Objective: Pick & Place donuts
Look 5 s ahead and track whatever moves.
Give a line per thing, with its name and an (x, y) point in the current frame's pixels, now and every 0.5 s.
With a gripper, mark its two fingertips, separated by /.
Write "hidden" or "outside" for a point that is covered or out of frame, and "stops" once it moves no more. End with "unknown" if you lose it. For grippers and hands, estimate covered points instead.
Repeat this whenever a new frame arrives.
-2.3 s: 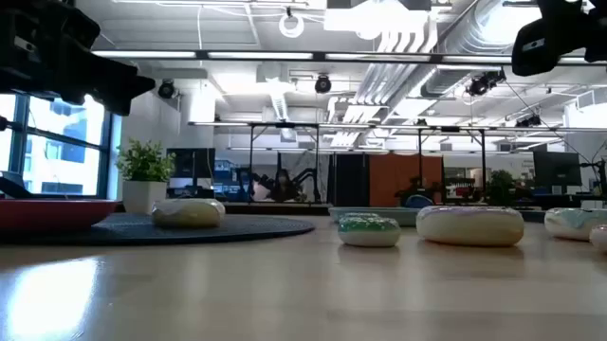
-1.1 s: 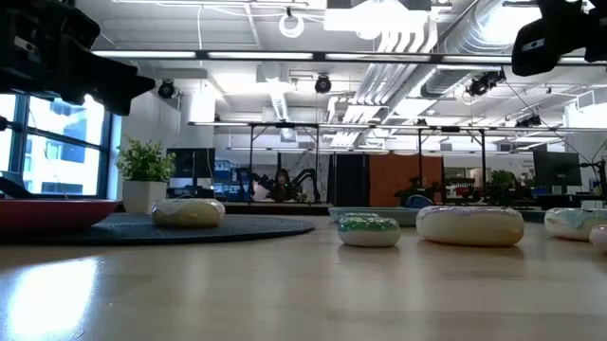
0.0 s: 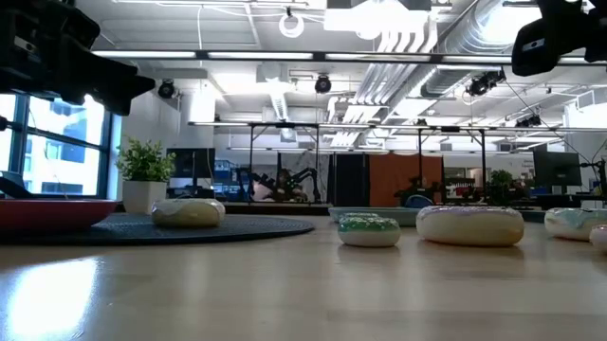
robot's left gripper: (152, 87)/(136, 77) (152, 87)/(136, 77) (152, 87)/(136, 77) (152, 87)/(136, 77) (152, 87)/(136, 77) (151, 86)/(135, 75) (154, 94)/(142, 78) (147, 105)/(132, 87) (161, 111)/(150, 94) (170, 147)/(167, 133) (194, 148)/(194, 137)

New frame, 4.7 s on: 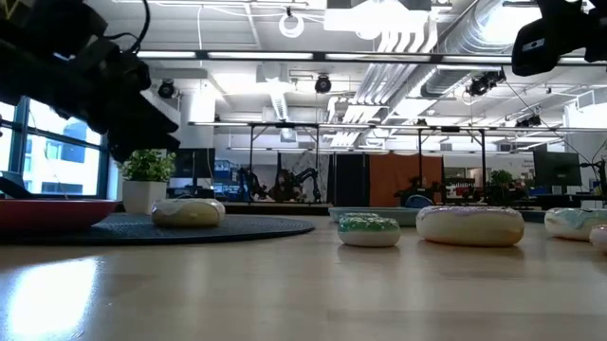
large white-iced donut: (188, 212) (188, 212) (188, 212) (192, 212) (180, 177) (117, 155) (59, 184) (54, 205) stops
robot's left gripper: (179, 142)/(177, 128) (190, 170)/(191, 162) (179, 198)/(183, 193) (177, 217)/(181, 214) (183, 171)/(184, 171) (115, 87)/(115, 87) (57, 180)/(57, 179) (48, 196)/(53, 191) (92, 137)/(99, 123) (166, 90)/(171, 72) (180, 95)/(185, 79)
robot's right gripper: outside outside outside/(532, 2) (494, 41)/(482, 51) (492, 36)/(482, 44) (493, 32)/(482, 42) (493, 34)/(482, 44) (490, 37)/(480, 46) (486, 32)/(478, 42) (455, 40)/(449, 47) (449, 95)/(429, 106)

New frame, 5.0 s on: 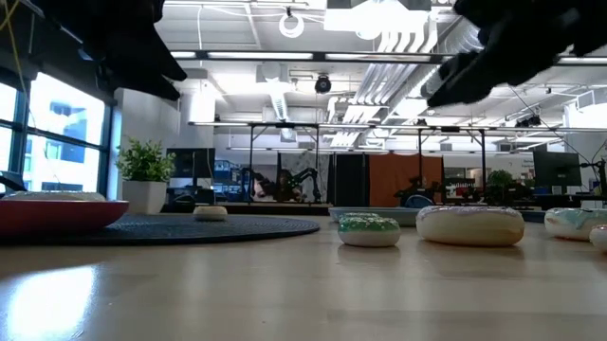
large pink donut with chocolate drizzle: (469, 225) (470, 225) (466, 225) (304, 122) (121, 116) (75, 163) (68, 187) (63, 188) stops
robot's left gripper: (180, 95)/(185, 79) (179, 96)/(184, 80) (180, 96)/(185, 80) (185, 87)/(193, 74) (181, 68)/(193, 58) (182, 70)/(193, 59) stops
robot's right gripper: (449, 95)/(429, 106) (474, 225)/(446, 220) (456, 226)/(449, 226) (304, 88)/(304, 90) (120, 105)/(124, 107) (74, 165)/(81, 166) (79, 178)/(100, 179) (65, 128)/(90, 139) (253, 117)/(251, 118) (464, 101)/(453, 104) (585, 181)/(552, 179)

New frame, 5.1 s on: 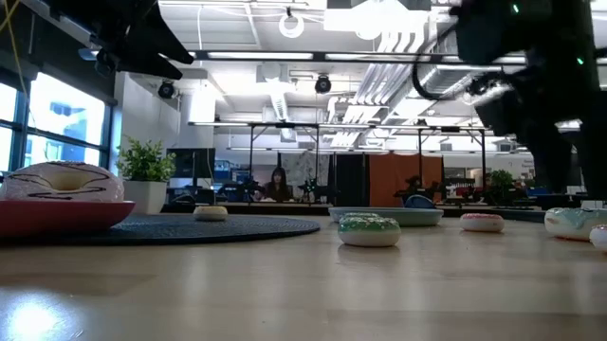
large light-blue donut: (583, 224) (583, 224) (436, 173) (288, 122) (140, 71) (97, 100) (53, 129) (37, 144) (39, 149) (30, 156) (14, 164)
robot's left gripper: (183, 74)/(193, 60) (184, 72)/(194, 59) (186, 70)/(195, 56) (185, 67)/(195, 54) (179, 43)/(192, 34) (182, 42)/(194, 33) (192, 43)/(195, 24) (85, 124)/(95, 101) (44, 137)/(59, 112) (27, 135)/(29, 130) outside
robot's right gripper: (603, 197)/(566, 192) outside/(584, 220) (544, 224)/(539, 222) (310, 63)/(310, 64) (150, 76)/(152, 78) (22, 110)/(30, 113) (43, 135)/(61, 138) (54, 139)/(73, 142) (59, 147)/(77, 149) (43, 145)/(62, 145) (24, 105)/(62, 108)

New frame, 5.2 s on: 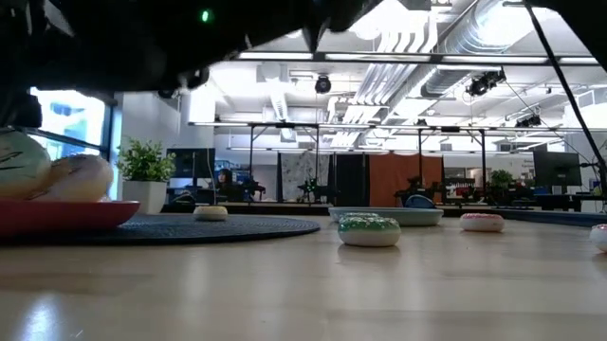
small green sprinkled donut: (360, 222) (360, 222) (360, 222) (360, 222) (360, 222) (363, 220) (377, 210) (390, 200) (400, 198) (399, 209) (398, 211)
robot's left gripper: outside outside outside (146, 73)/(145, 57) (207, 127)/(214, 122) (223, 140)/(231, 135) (226, 139)/(232, 134) stops
robot's right gripper: (35, 75)/(69, 78) (196, 70)/(201, 63) (341, 44)/(335, 42) (385, 106)/(375, 109) (371, 189)/(360, 186) (372, 230)/(359, 224) (359, 221)/(358, 220) (372, 176)/(372, 175) (394, 199)/(395, 198) (397, 202)/(399, 198) (479, 205)/(471, 203)

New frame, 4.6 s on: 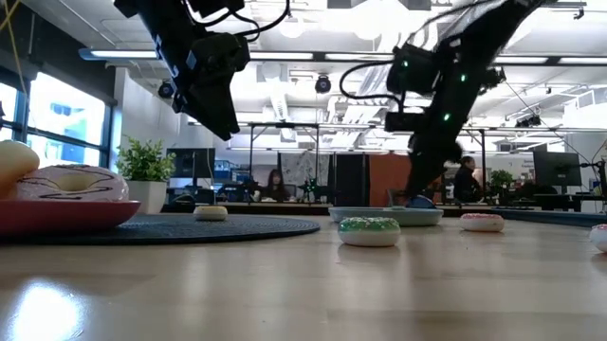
small pink sprinkled donut: (482, 223) (482, 223) (482, 223) (441, 205) (408, 192) (409, 193) (410, 194) (413, 202) (416, 211) stops
robot's right gripper: (407, 201)/(407, 197) (477, 214)/(470, 211) (477, 223)/(472, 220) (467, 217)/(466, 217) (404, 187)/(404, 187) (409, 191)/(409, 191) (409, 192)/(410, 191) (413, 193)/(413, 193) (417, 207)/(419, 206) (392, 182)/(395, 182) (385, 162)/(384, 166)

